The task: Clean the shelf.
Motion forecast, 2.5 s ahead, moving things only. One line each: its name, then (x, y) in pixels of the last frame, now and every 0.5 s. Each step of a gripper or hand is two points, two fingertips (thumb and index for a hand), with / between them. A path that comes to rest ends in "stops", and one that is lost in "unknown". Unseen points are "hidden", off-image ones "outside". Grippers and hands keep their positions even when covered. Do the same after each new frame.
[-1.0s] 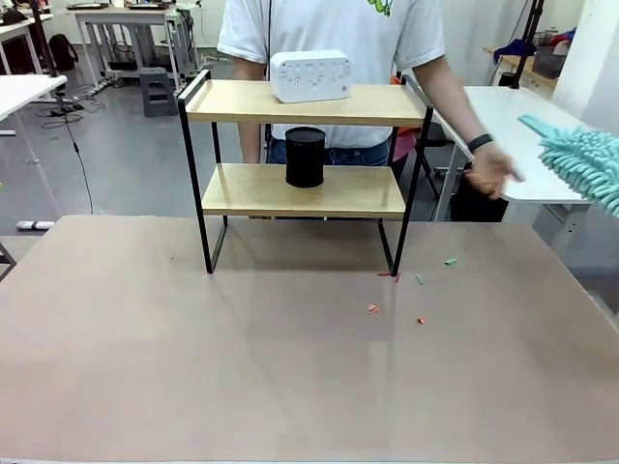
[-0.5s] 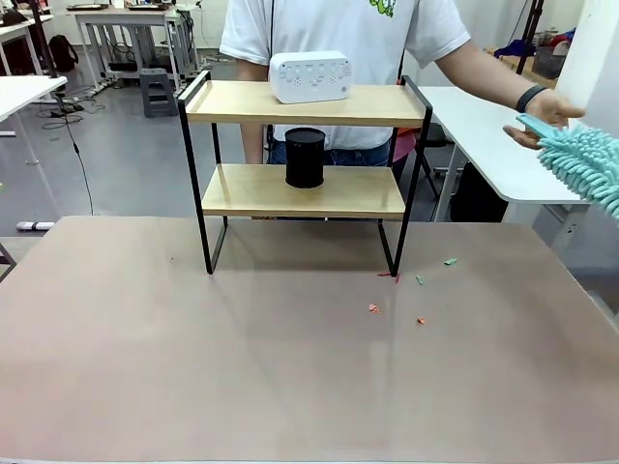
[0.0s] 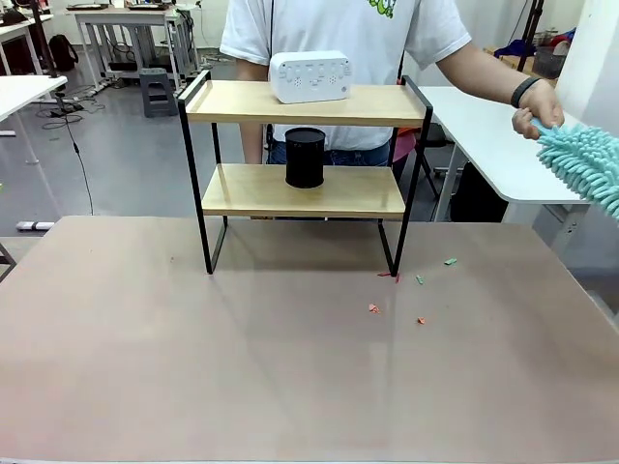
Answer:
teal microfiber duster: (596, 166) (594, 165) (563, 162) (431, 34) (352, 41) (349, 46)
hand on the left: (266, 201)/(264, 218) (266, 201)/(264, 218) (265, 201)/(263, 218) (256, 200)/(253, 217) (231, 189)/(228, 207) (231, 188)/(228, 205)
hand on the right: (551, 127)/(535, 136) (550, 125)/(535, 134) (518, 120)/(506, 130) (421, 94)/(413, 104) (359, 103)/(350, 115) (353, 108)/(344, 120)
robot's left gripper: outside outside outside outside (101, 194)/(134, 258) (95, 193)/(129, 257)
robot's right gripper: outside outside outside outside (523, 222)/(558, 154) (530, 217)/(567, 148)

